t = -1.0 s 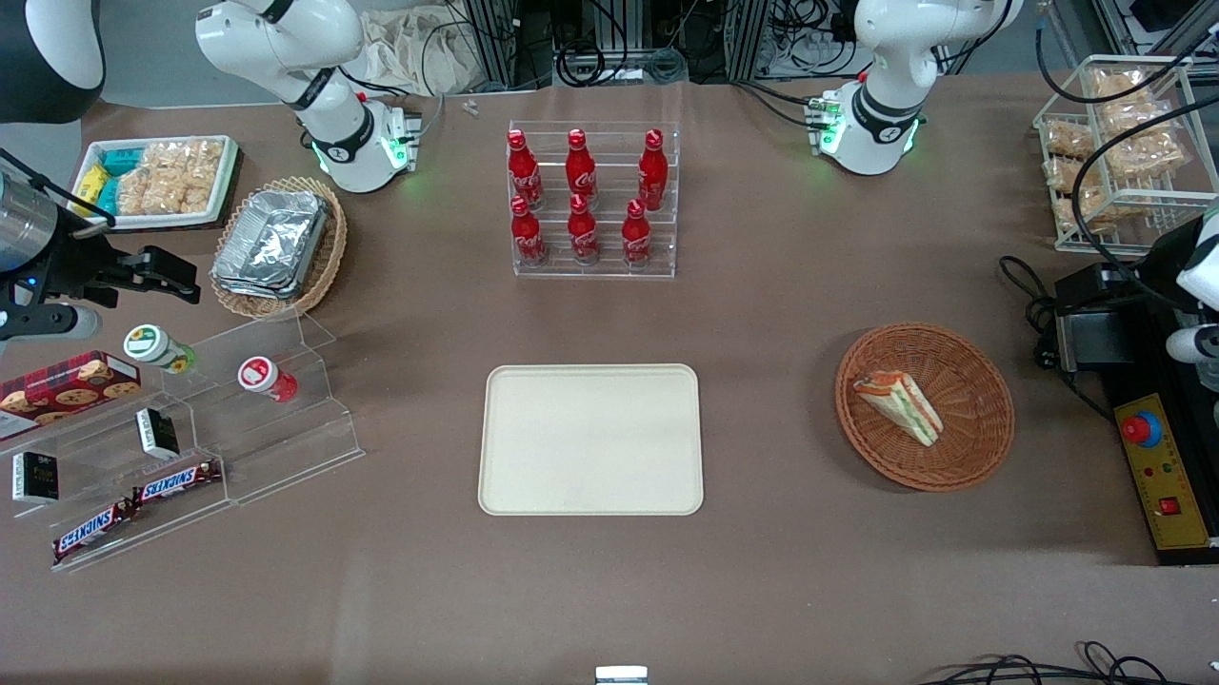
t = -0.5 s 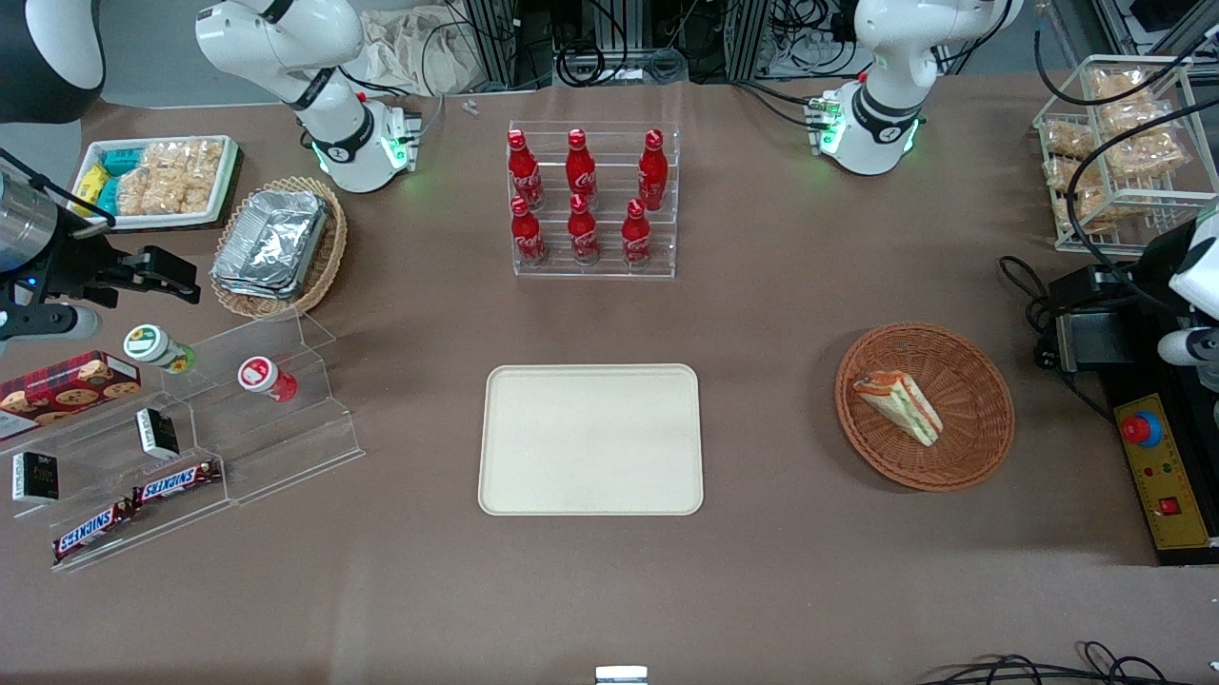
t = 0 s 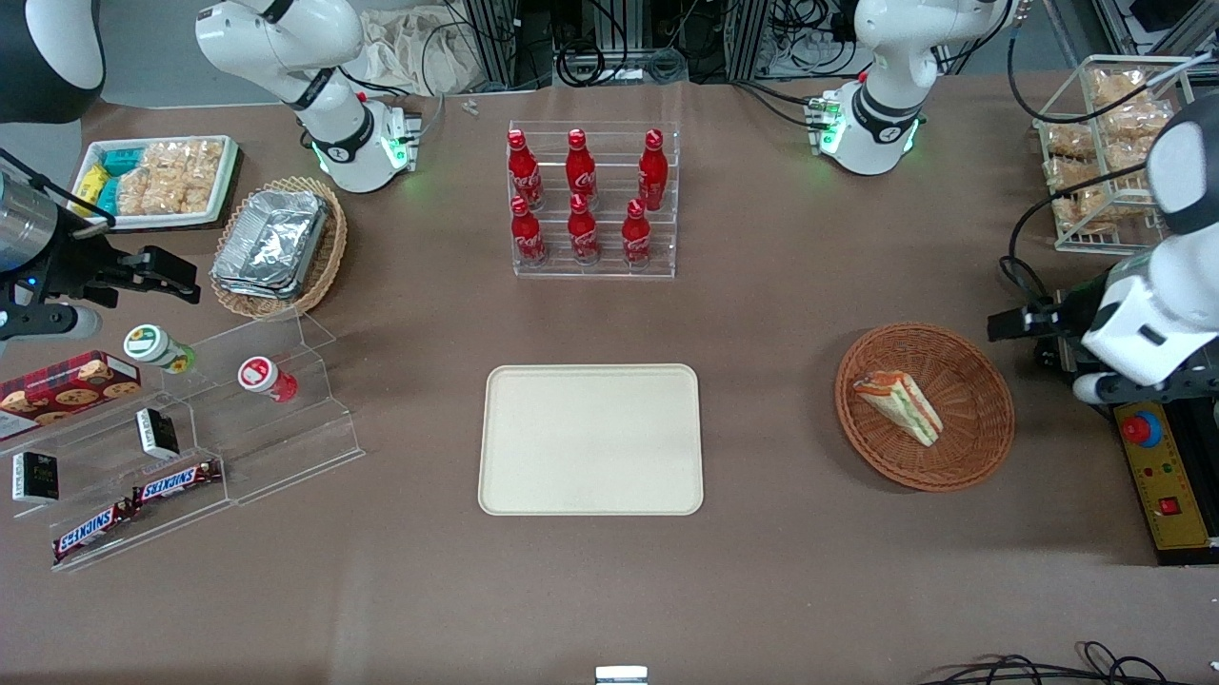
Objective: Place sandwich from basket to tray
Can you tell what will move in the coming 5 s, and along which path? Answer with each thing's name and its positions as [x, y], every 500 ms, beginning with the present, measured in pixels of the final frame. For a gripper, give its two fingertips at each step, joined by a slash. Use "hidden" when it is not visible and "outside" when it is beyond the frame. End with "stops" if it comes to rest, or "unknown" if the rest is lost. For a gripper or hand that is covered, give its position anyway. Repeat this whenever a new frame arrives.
wrapped triangular sandwich: [901, 405] [901, 405] [901, 405] [901, 405] [901, 406] [912, 399] [951, 369] [913, 374] [763, 391] [705, 422] [677, 435]
gripper: [991, 346]/[1059, 340] [956, 406]/[1001, 376] [926, 423]/[959, 386] [897, 433]/[925, 397] [893, 423]/[921, 390] [907, 409]/[918, 397] [953, 381]/[960, 374] [932, 375]/[940, 369] [745, 376]/[754, 375] [678, 414]/[687, 415] [665, 429]/[678, 431]

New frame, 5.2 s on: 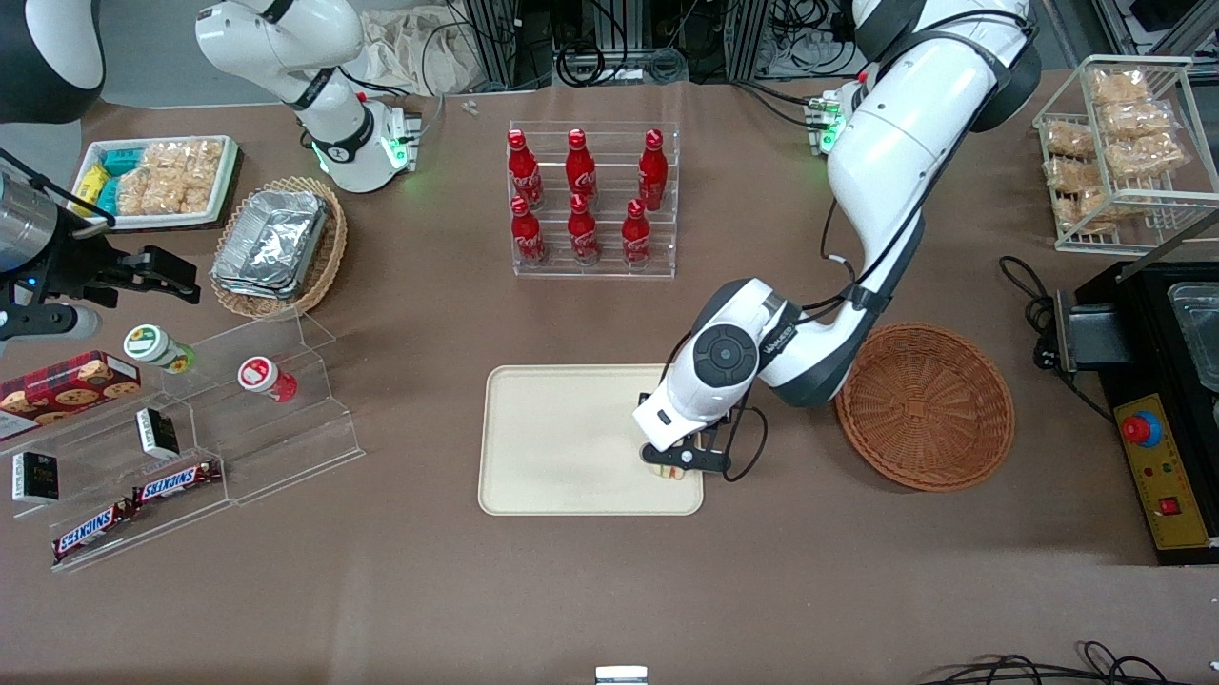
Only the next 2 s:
gripper: [658, 425]/[688, 428] [691, 401]/[751, 404] [875, 371]/[946, 372] [993, 348]/[1066, 342] [1004, 340]/[1081, 332]

